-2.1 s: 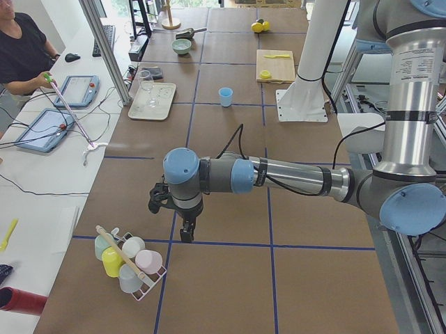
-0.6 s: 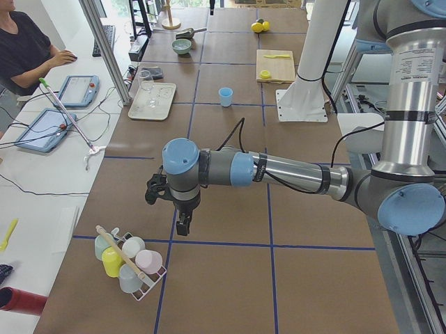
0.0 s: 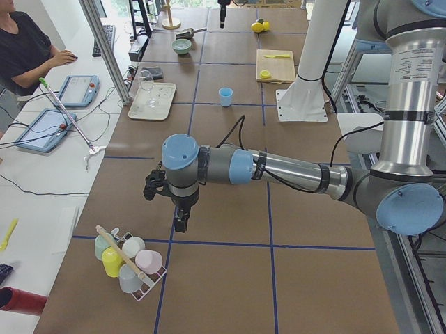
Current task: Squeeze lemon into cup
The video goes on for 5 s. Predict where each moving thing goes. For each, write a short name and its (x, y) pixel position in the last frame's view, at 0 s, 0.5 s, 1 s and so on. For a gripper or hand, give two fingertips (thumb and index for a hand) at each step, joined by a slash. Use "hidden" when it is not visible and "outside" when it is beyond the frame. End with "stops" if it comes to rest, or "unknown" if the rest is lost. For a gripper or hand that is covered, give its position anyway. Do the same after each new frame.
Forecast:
person's hand: (70, 54)/(77, 57) (70, 54)/(77, 57) (70, 54)/(77, 57) (67, 55)/(74, 58) (61, 56)/(67, 59) (54, 58)/(59, 61) (49, 62)/(54, 65) (46, 69)/(50, 72) (43, 75)/(46, 79) stops
robot's left gripper: (184, 229)/(191, 204) (182, 226)/(189, 201) (181, 223)/(189, 199) (181, 222)/(189, 197) (181, 221)/(189, 197) (181, 222)/(189, 197) (181, 221)/(189, 197) (180, 220)/(189, 196) (180, 220)/(188, 196) (178, 218)/(187, 194) (176, 216)/(185, 192)
robot's right gripper: (222, 29)/(222, 24) (237, 48)/(238, 42) (254, 64)/(255, 56) (259, 76)/(259, 68) (261, 78)/(261, 70) (263, 79)/(263, 71) (264, 79)/(263, 71) (264, 78)/(263, 72) (264, 78)/(263, 72) (264, 75)/(264, 71) (263, 72)/(263, 68)

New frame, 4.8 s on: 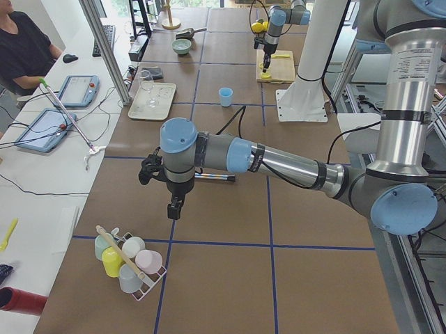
lemon slice: (266, 70) (262, 66) (247, 68) (234, 75) (225, 88) (225, 88) (226, 87) (227, 86) hidden hidden hidden
robot's left gripper: (177, 217)/(186, 193) (176, 215)/(185, 192) (176, 215)/(185, 192) (176, 216)/(185, 193) (176, 216)/(185, 192) (175, 215)/(184, 192) (174, 216)/(184, 192) (174, 215)/(183, 191) (173, 213)/(182, 190) (170, 209)/(179, 185) (170, 187)/(178, 167)
robot's right gripper: (264, 73)/(264, 69) (259, 70)/(259, 66) (245, 70)/(246, 67) (230, 80)/(232, 76) (221, 93)/(223, 89) (220, 94)/(222, 90) (223, 90)/(225, 86) (223, 90)/(225, 85) (223, 91)/(226, 83) (221, 84)/(226, 76) (214, 62)/(216, 54)

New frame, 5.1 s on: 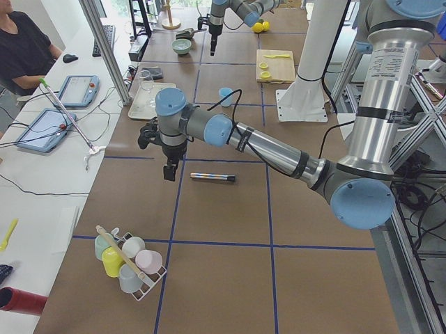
steel muddler with black tip: (213, 177) (213, 177) (213, 177) (213, 177) (213, 177) (213, 177) (213, 177) (213, 178) (213, 179) (203, 166) (194, 153)
robot's left gripper: (172, 181)/(180, 161) (184, 163)/(190, 145) (191, 164)/(197, 147) (196, 175)/(201, 158) (198, 181)/(203, 165) (200, 184)/(205, 168) (202, 184)/(207, 169) (203, 185)/(206, 173) (204, 182)/(205, 177) (203, 178)/(205, 173) (187, 157)/(189, 152)
robot's right gripper: (213, 57)/(214, 49) (208, 39)/(207, 30) (205, 21)/(202, 14) (208, 10)/(205, 4) (210, 11)/(207, 5) stops

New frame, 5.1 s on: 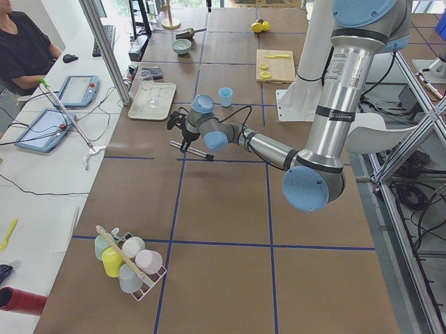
steel muddler with black tip: (192, 150) (179, 127) (167, 103) (161, 81) (175, 66) (190, 66) (201, 68) (210, 71) (214, 71) (216, 71) (217, 71)
robot's left gripper: (183, 152)/(185, 148) (162, 127)/(164, 123) (147, 98)/(151, 95) (153, 76)/(157, 73) (167, 63)/(171, 59) (182, 63)/(185, 59) (198, 66)/(201, 62) (205, 70)/(207, 66) (208, 70)/(210, 66) (211, 66)/(213, 63) (211, 68)/(213, 65)
robot's right gripper: (210, 13)/(208, 8) (210, 13)/(208, 7) (210, 12)/(208, 7) (209, 12)/(207, 6) (212, 10)/(210, 5) (220, 4)/outside (222, 1)/outside stops

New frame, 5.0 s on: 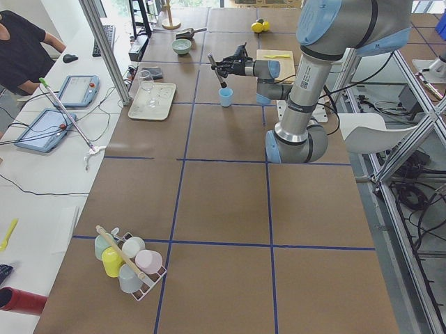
steel muddler with black tip: (217, 71) (217, 75) (217, 78) (217, 80) (217, 82) (218, 75) (220, 62) (208, 63) (195, 66) (199, 74) (205, 92)
robot's left gripper: (211, 68)/(213, 65) (211, 73)/(213, 69) (211, 74)/(213, 71) (211, 77)/(213, 74) (212, 80)/(214, 77) (213, 75)/(216, 72) (215, 58)/(217, 55) (201, 49)/(204, 46) (187, 58)/(191, 56) (187, 68)/(192, 66) (204, 91)/(208, 88)

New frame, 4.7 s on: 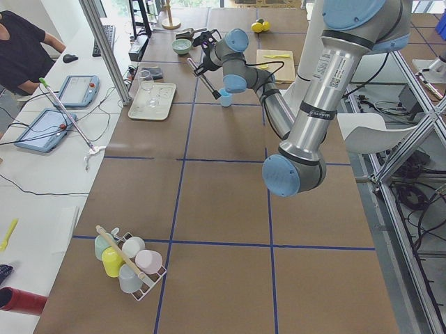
steel muddler with black tip: (203, 78) (207, 102) (210, 125) (213, 149) (213, 157) (213, 165) (213, 167) (213, 169) stops
robot's left gripper: (194, 75)/(199, 72) (204, 103)/(208, 99) (206, 130)/(208, 126) (204, 152)/(206, 148) (205, 170)/(206, 165) (205, 171)/(206, 167) (204, 172)/(205, 167) (204, 173)/(205, 169) (203, 175)/(206, 162) (189, 170)/(194, 156) (169, 181)/(179, 164)

